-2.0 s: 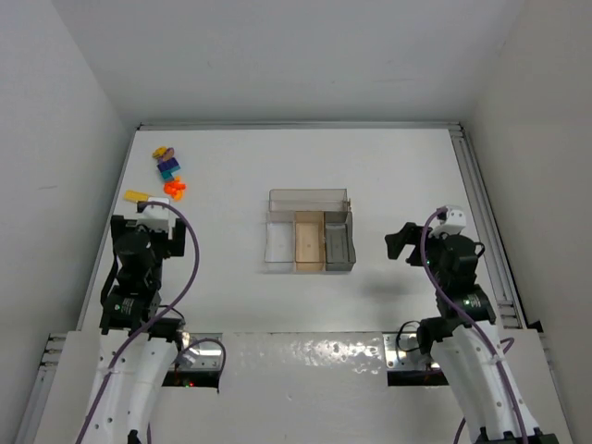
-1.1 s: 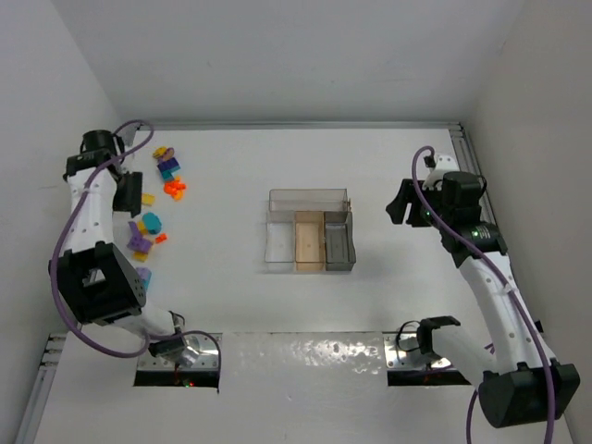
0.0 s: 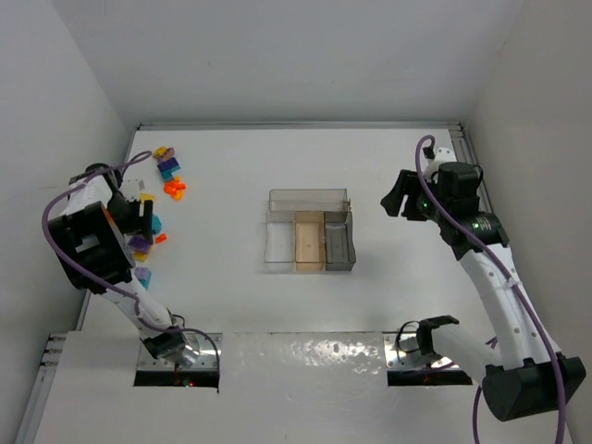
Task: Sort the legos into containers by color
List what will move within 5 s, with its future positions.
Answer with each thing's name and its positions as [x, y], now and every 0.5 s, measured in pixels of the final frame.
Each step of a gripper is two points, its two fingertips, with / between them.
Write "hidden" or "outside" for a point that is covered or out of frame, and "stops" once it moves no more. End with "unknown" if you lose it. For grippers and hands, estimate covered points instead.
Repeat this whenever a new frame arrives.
purple rounded brick with blue print: [141, 244] [141, 244] [149, 225] [179, 167] [229, 175] [238, 195] [237, 197] [237, 185] [270, 185] [287, 196] [289, 198]
yellow rectangular brick: [141, 254] [141, 254] [152, 235] [184, 173] [241, 177] [252, 196] [252, 197] [262, 213] [327, 202] [347, 219] [341, 224]
robot's left gripper: [127, 244]/[150, 242] [131, 245]/[151, 243] [135, 242]/[154, 239] [192, 149]/[208, 157] [225, 172]/[232, 192] [235, 186]/[239, 209] [234, 189]/[238, 211] [231, 177]/[239, 197] [263, 176]/[274, 192] [282, 187]/[296, 198] [283, 187]/[296, 198]
robot's right gripper: [384, 199]/[404, 201] [387, 201]/[408, 203] [385, 203]/[407, 205] [319, 185]/[340, 175] [272, 198]/[283, 176] [253, 208]/[259, 178] [247, 205]/[249, 193] [267, 215]/[270, 204] [328, 205]/[336, 198] [350, 220]/[359, 216] [341, 227]/[349, 221]

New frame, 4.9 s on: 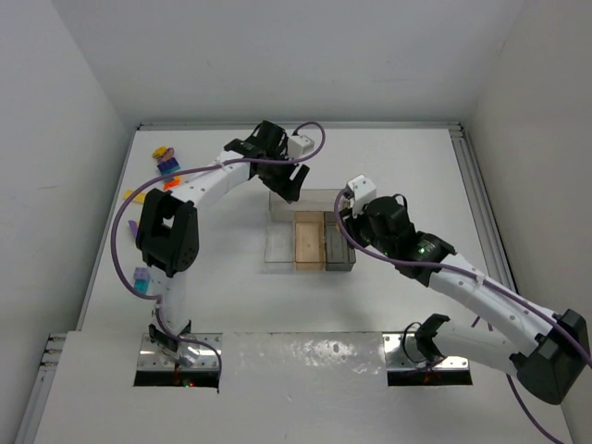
yellow rectangular brick: [342, 224] [333, 225] [317, 236] hidden [310, 232] stops
teal rectangular brick: [142, 284] [142, 284] [142, 284] hidden [142, 284] [142, 282] [142, 281] [143, 281] [144, 280] [147, 264] [199, 169]
small lavender brick: [142, 274] [142, 274] hidden hidden [142, 274] [141, 273] [141, 272] [141, 271] [142, 270] [143, 254] hidden
robot's left gripper: [282, 187]/[296, 198] [279, 186]/[299, 202] [253, 160]/[275, 173] [144, 198]/[177, 199] [120, 262]/[150, 261] [133, 274]/[151, 273] [133, 272]/[148, 271] [126, 264]/[148, 263] [134, 273]/[146, 273] [143, 255]/[151, 254] [194, 155]/[202, 155]
robot's right gripper: [342, 226]/[351, 221] [334, 225]/[342, 220] [318, 235]/[325, 229] [304, 241]/[322, 225] [299, 220]/[318, 203] [302, 223]/[321, 206] [304, 225]/[324, 209] [305, 228]/[325, 211] [308, 231]/[327, 214] [309, 231]/[328, 214] [263, 185]/[286, 173]

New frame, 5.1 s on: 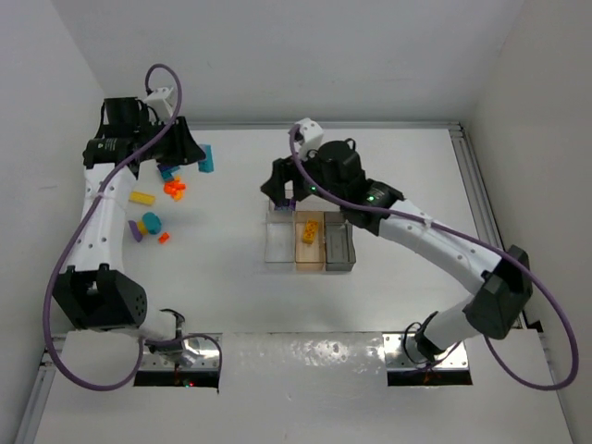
teal rectangular brick: [205, 158] [233, 159] [231, 164] [279, 162] [318, 167] [342, 197] [335, 213] [333, 231] [336, 244] stops
small lavender brick: hidden hidden hidden [223, 174] [243, 182] [287, 198] [318, 206] [325, 207] [325, 207] hidden hidden
robot's left gripper: [194, 155]/[202, 155] [223, 157]/[230, 157] [225, 165]/[231, 166] [221, 171]/[228, 172] [252, 190]/[259, 193] [294, 190]/[300, 194] [291, 190]/[306, 200] [245, 152]/[268, 164] [160, 193]/[191, 196] [122, 219]/[143, 216] [114, 224]/[138, 238]
robot's right gripper: [263, 185]/[285, 173] [221, 185]/[246, 173] [226, 173]/[236, 169] [250, 180]/[256, 178] [317, 178]/[324, 177] [349, 211]/[355, 210] [336, 215]/[342, 214] [329, 229]/[335, 227] [330, 236]/[351, 231] [320, 222]/[342, 216] [310, 219]/[332, 209]

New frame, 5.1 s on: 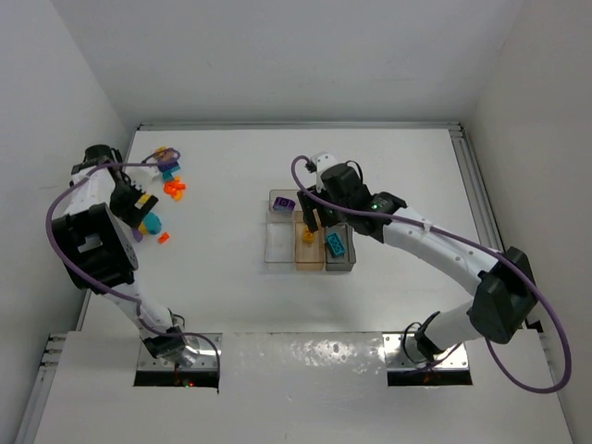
teal rounded brick: [152, 223] [152, 223] [153, 223] [155, 218] [190, 187] [243, 166] [247, 170] [249, 171] [271, 177] [306, 178] [333, 191]
small yellow square brick: [142, 227] [142, 227] hidden hidden hidden hidden hidden hidden hidden [297, 181] [324, 194]
purple sloped brick: [135, 230] [135, 230] hidden hidden hidden hidden hidden hidden hidden hidden [268, 211]
robot's left gripper: [114, 210]/[136, 227] [126, 215]/[142, 234] [129, 225]/[143, 242] [135, 226]/[145, 236] [175, 164]/[186, 180] [228, 166]/[237, 183] [233, 172]/[242, 188] [235, 172]/[244, 188] [229, 194]/[239, 208] [235, 199]/[245, 212] [263, 212]/[270, 221]
robot's right gripper: [306, 217]/[328, 207] [305, 224]/[327, 213] [307, 225]/[329, 214] [309, 225]/[331, 213] [282, 189]/[310, 179] [248, 154]/[275, 151] [243, 164]/[268, 163] [246, 165]/[253, 166] [279, 171]/[286, 172] [308, 179]/[316, 180] [332, 187]/[341, 187]

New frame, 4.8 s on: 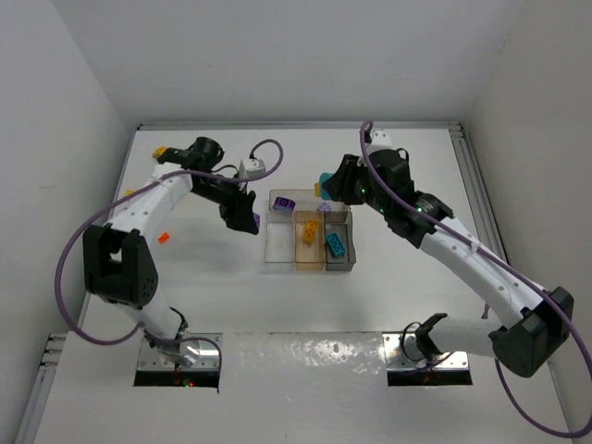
teal rounded brick: [327, 187] [342, 198] [354, 192] [356, 194] [340, 191] [314, 192] [303, 195] [301, 194] [305, 190] stops
small yellow square brick: [318, 190] [333, 200] [344, 195] [346, 197] [330, 194] hidden hidden hidden hidden hidden hidden
purple sloped brick: [255, 220] [287, 198] hidden [312, 206] stops
robot's left gripper: [255, 218]/[258, 230] [277, 188]/[292, 194] [286, 196]/[303, 198] [284, 193]/[307, 197] [276, 174]/[289, 197] [297, 180]/[303, 216] [304, 184]/[307, 207] [298, 185]/[302, 207] [294, 182]/[300, 213] [296, 181]/[302, 210] [298, 189]/[300, 198]
robot's right gripper: [326, 182]/[335, 183] [342, 193]/[350, 193] [353, 189]/[362, 190] [356, 190]/[365, 190] [344, 185]/[353, 185] [309, 185]/[317, 185] [297, 190]/[305, 190] [298, 190]/[305, 190] [303, 186]/[311, 185] stops

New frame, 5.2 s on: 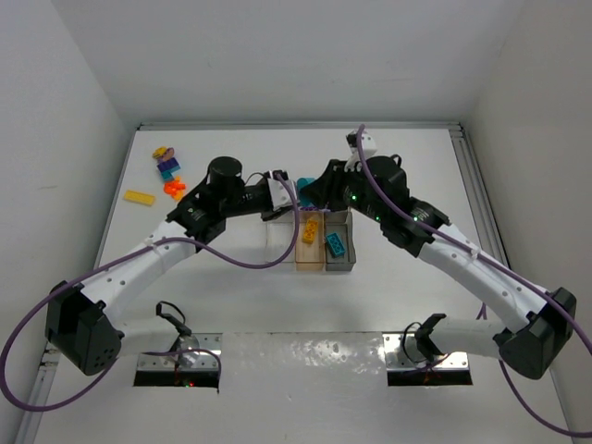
teal rounded brick: [306, 191] [333, 207] [355, 220] [348, 226] [344, 232] stops
robot's left gripper: [296, 189]/[298, 199] [288, 216]/[290, 224] [306, 232]/[315, 252] [279, 180]/[301, 190] [174, 171]/[206, 166] [148, 189]/[169, 187] [141, 236]/[164, 234] [156, 241]/[164, 242] [161, 243]/[164, 243] [155, 229]/[158, 229] [237, 213]/[239, 214]
robot's right gripper: [306, 187]/[314, 186] [354, 190]/[363, 191] [353, 215]/[362, 216] [343, 224]/[352, 224] [331, 218]/[355, 218] [340, 210]/[349, 210] [331, 204]/[344, 202] [318, 207]/[331, 204] [323, 202]/[336, 200] [325, 207]/[338, 205] [330, 212]/[342, 210]

